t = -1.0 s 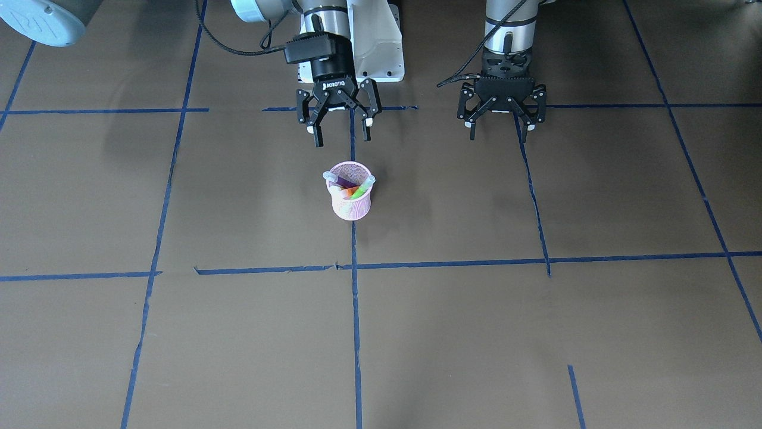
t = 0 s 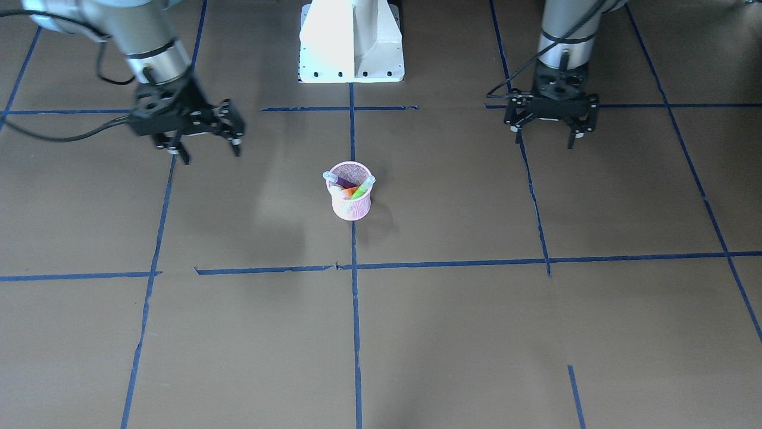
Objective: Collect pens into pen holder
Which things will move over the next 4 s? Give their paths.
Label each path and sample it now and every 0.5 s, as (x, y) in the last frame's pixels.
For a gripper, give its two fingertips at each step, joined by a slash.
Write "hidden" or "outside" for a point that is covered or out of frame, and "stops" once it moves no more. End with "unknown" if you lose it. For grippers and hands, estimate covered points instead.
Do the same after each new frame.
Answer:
robot's left gripper: (566, 146)/(519, 141) (642, 151)/(591, 142) (750, 171)/(699, 160) outside/(759, 157) outside outside outside outside outside
robot's right gripper: (238, 154)/(192, 162) (102, 162)/(51, 177) outside outside outside outside stops

